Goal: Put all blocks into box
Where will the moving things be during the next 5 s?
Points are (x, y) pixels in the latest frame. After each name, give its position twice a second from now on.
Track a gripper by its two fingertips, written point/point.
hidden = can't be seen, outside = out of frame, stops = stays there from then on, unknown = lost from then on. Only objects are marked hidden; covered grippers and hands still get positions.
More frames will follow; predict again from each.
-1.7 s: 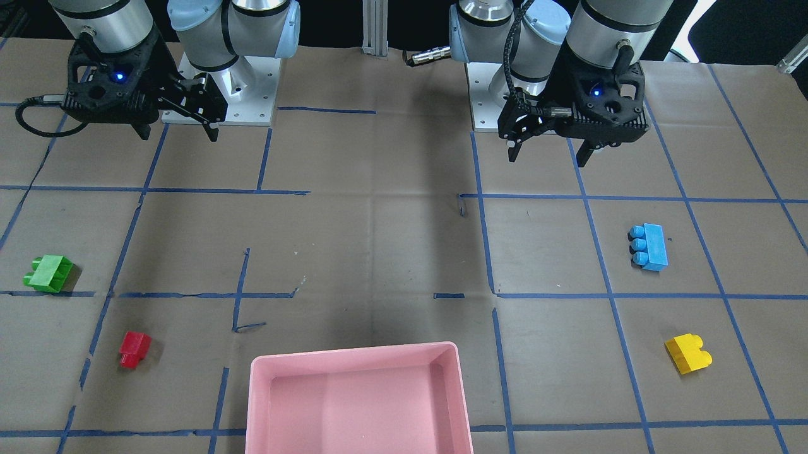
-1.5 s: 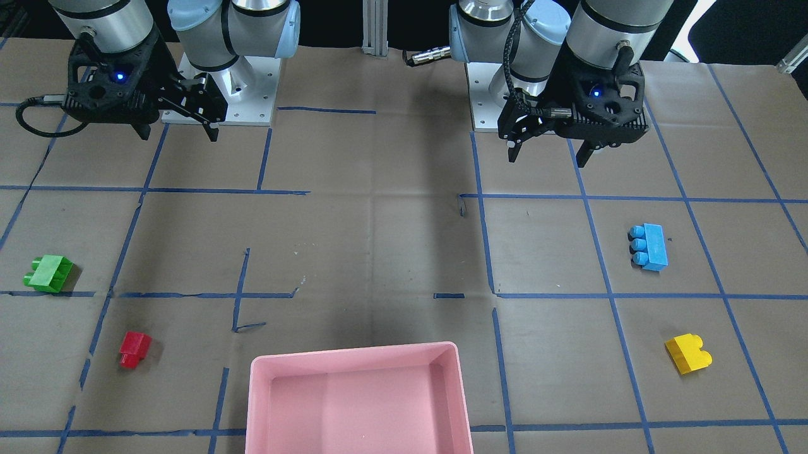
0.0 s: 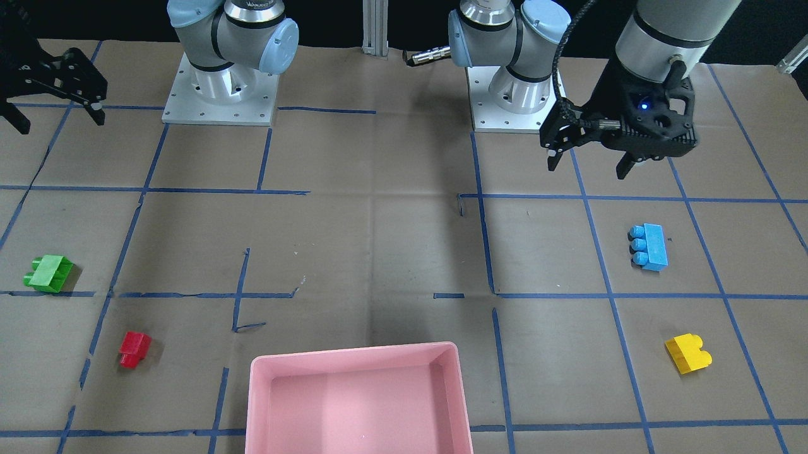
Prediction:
robot's left gripper: (617, 177)/(555, 170) (705, 184)/(644, 176) (741, 182)/(688, 171) (730, 201)/(680, 191) (707, 234)/(661, 225) (688, 252)/(646, 242) (667, 257)/(628, 247) (664, 253)/(626, 244) (660, 250)/(623, 241) (657, 252)/(628, 245) (654, 252)/(639, 248)
robot's right gripper: (99, 122)/(30, 130) (57, 122)/outside outside outside outside (8, 247)/outside (28, 263)/outside (49, 277)/(5, 269) (66, 279)/(24, 271) (69, 278)/(28, 270) (63, 278)/(33, 273)

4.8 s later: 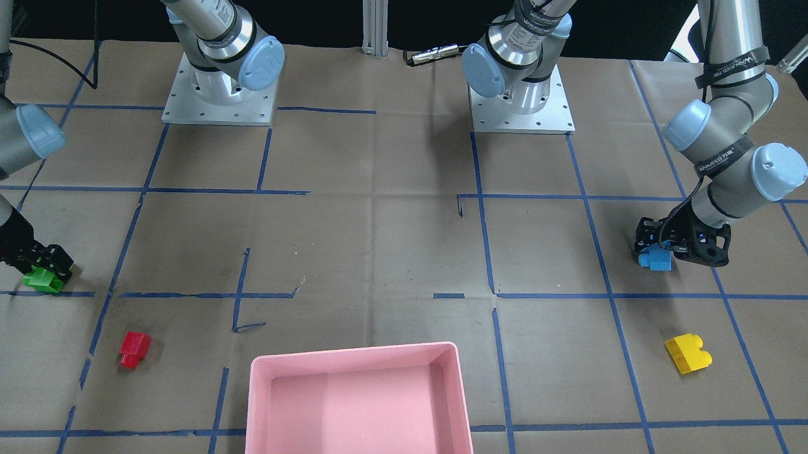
green block: (48, 274) (30, 266) (13, 259) (67, 346) (121, 434) hidden hidden hidden hidden hidden hidden
blue block: (654, 248) (662, 253) (670, 257) (716, 267) (763, 276) (703, 317) (643, 343) (583, 363) (528, 386) (476, 410) (424, 434)
robot's left gripper: (654, 252)/(634, 247) (661, 254)/(652, 252) (664, 255)/(663, 254) (693, 260)/(691, 260) (750, 271)/(748, 270) (713, 311)/(710, 311) (615, 345)/(613, 345) (567, 366)/(564, 366) (500, 388)/(497, 388) (421, 412)/(419, 413) (415, 418)/(400, 422)
robot's right gripper: (66, 278)/(32, 272) (56, 275)/(26, 271) (35, 263)/(1, 261) (62, 319)/(20, 323) (150, 432)/(103, 439) outside outside (289, 420)/(227, 421) (162, 363)/(98, 369) (146, 345)/(90, 343) (156, 341)/(107, 334)

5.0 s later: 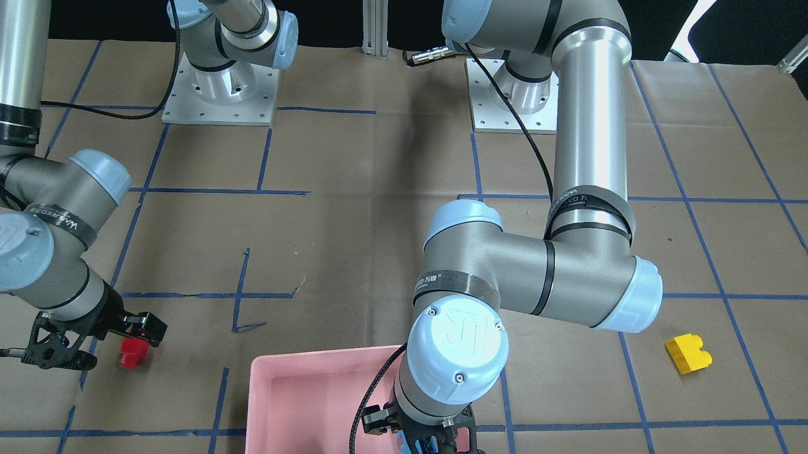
red block: (134, 348) (130, 349) (125, 350) (121, 351) (142, 369) (191, 391) (293, 423) (361, 443) (361, 439) stops
yellow block: (688, 353) (688, 353) (688, 353) (688, 353) (688, 353) (688, 353) (688, 353) (689, 352) (693, 349) (697, 345) (703, 344)
robot's left gripper: (415, 418)/(400, 422) (464, 404)/(404, 421) (589, 388)/(524, 402) (694, 368)/(637, 383) (744, 337)/(693, 352) (740, 324)/(695, 338) (732, 341)/(690, 355) (714, 351)/(674, 365) (700, 343)/(662, 356) (705, 341)/(667, 353) (703, 344)/(678, 352)
robot's right gripper: (156, 341)/(107, 334) (156, 345)/(109, 338) (151, 344)/(119, 340) (135, 346)/(116, 343) (116, 340)/(94, 338) (220, 407)/(198, 407) outside (362, 441)/(312, 439) (335, 397)/(281, 393) (287, 312)/(234, 311) (235, 245)/(176, 245)

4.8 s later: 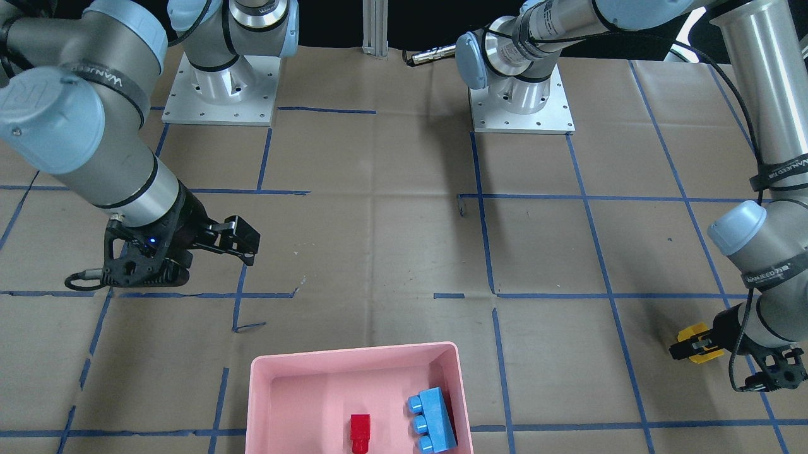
yellow block: (699, 343) (710, 347) (720, 352) (641, 366) (536, 386) (469, 404) (402, 422) (380, 428) stops
robot's left gripper: (706, 342)/(672, 353) (702, 346)/(687, 350) (723, 354)/(706, 359) (678, 373)/(656, 375) (508, 391)/(485, 394) (415, 414)/(392, 418) (439, 414)/(385, 422) (497, 341)/(433, 343) (563, 220)/(502, 213) (575, 162)/(514, 155) (574, 157)/(513, 150)
robot's right gripper: (251, 262)/(194, 263) (223, 224)/(162, 224) (212, 189)/(147, 188) (202, 177)/(134, 172) (224, 140)/(158, 135) (233, 139)/(170, 135) (248, 138)/(187, 138) (250, 137)/(189, 137) (251, 142)/(190, 142) stops

